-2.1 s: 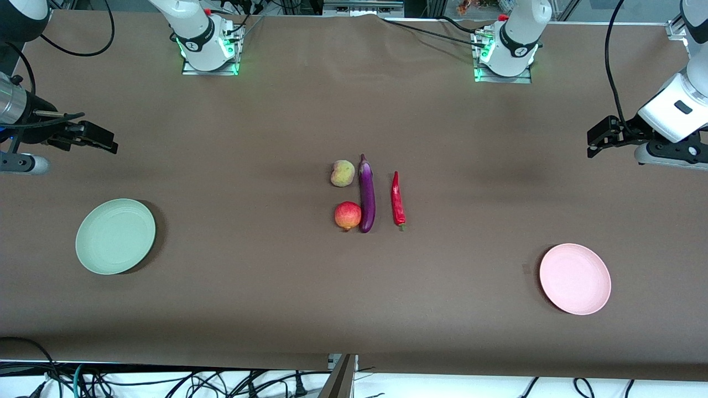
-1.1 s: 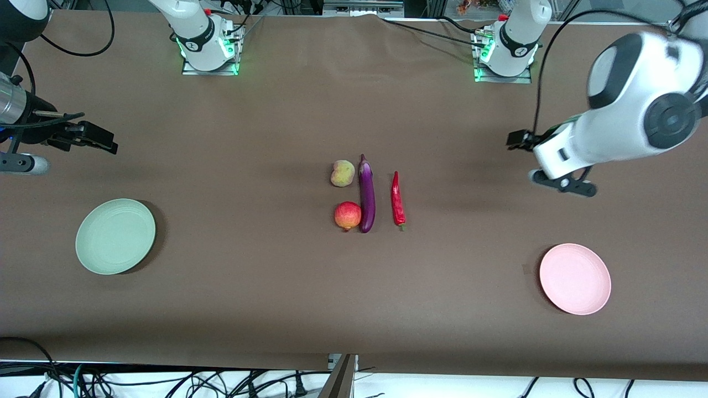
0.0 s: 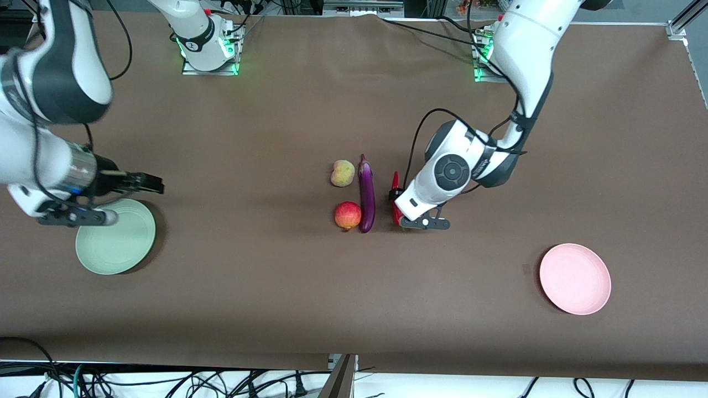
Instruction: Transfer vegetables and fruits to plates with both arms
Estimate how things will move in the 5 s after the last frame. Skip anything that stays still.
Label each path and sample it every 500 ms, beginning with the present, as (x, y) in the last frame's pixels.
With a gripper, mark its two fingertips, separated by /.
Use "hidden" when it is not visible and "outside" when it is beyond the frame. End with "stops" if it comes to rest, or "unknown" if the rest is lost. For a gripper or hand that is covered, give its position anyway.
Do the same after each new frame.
red chili pepper: (397, 200) (397, 200) hidden hidden hidden (575, 274) (571, 280) stops
robot's left gripper: (398, 198)/(427, 200) (388, 200)/(409, 201) (399, 200)/(408, 200) (472, 226)/(481, 226) (542, 248)/(552, 251) (576, 261)/(586, 267) (566, 267)/(577, 276) (567, 259)/(597, 280) (575, 228)/(610, 249) (567, 210)/(603, 227) (543, 204)/(577, 220)
robot's right gripper: (124, 190)/(161, 191) (199, 214)/(233, 216) (283, 207)/(314, 212) (328, 192)/(357, 195) (331, 190)/(360, 191) (322, 183)/(351, 182) (320, 178)/(349, 177) (322, 178)/(351, 177) (325, 177)/(354, 176) (330, 177)/(352, 175) (287, 194)/(310, 192)

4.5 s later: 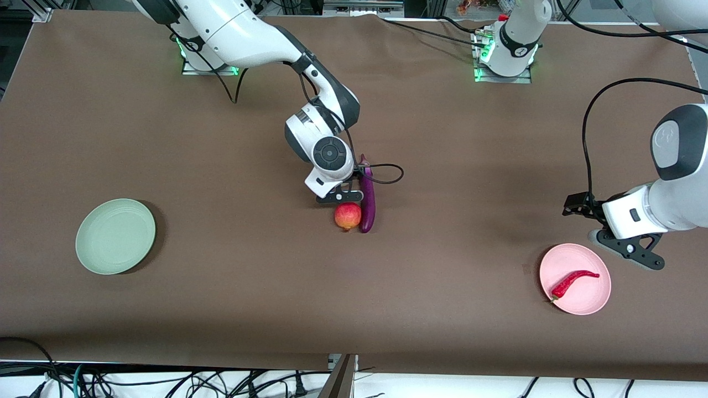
yellow-pink peach: hidden hidden hidden (116, 236) (112, 238) hidden hidden hidden (133, 243) stops
purple eggplant: (366, 195) (366, 195) (366, 195) (366, 195) (369, 195) (382, 198) (396, 201) (476, 224) (566, 250) (596, 275) (600, 286)
robot's left gripper: (567, 210)/(603, 227) (542, 204)/(576, 220) (473, 192)/(506, 202) (379, 182)/(410, 188) (359, 189)/(386, 195) (363, 192)/(379, 196) (387, 198)/(399, 200) (459, 215)/(471, 218) (562, 240)/(574, 247) (609, 264)/(622, 273) (600, 277)/(612, 286)
robot's right gripper: (330, 177)/(352, 175) (284, 195)/(308, 193) (138, 226)/(164, 221) (102, 239)/(127, 232) (98, 241)/(122, 234) (110, 253)/(141, 243) (184, 247)/(215, 242) (271, 230)/(301, 234) (324, 219)/(353, 225) (334, 215)/(363, 220) (335, 218)/(362, 221)

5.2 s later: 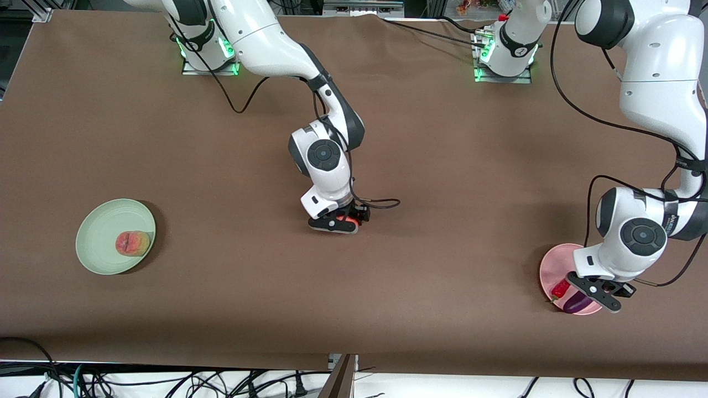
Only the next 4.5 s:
red pomegranate: (347, 216) (261, 226) (170, 234) (94, 232) (93, 237) (100, 242) stops
robot's left gripper: (593, 276)/(605, 284) (582, 273)/(614, 291) (593, 248)/(632, 264) (592, 200)/(637, 210) (585, 163)/(633, 167) (594, 153)/(639, 155) stops
robot's right gripper: (334, 220)/(359, 224) (286, 234)/(313, 235) (150, 242)/(180, 233) (72, 236)/(100, 222) (83, 245)/(108, 232) (87, 251)/(114, 237) (75, 240)/(102, 225) (88, 221)/(123, 213) (103, 166)/(144, 166) (49, 127)/(93, 130)

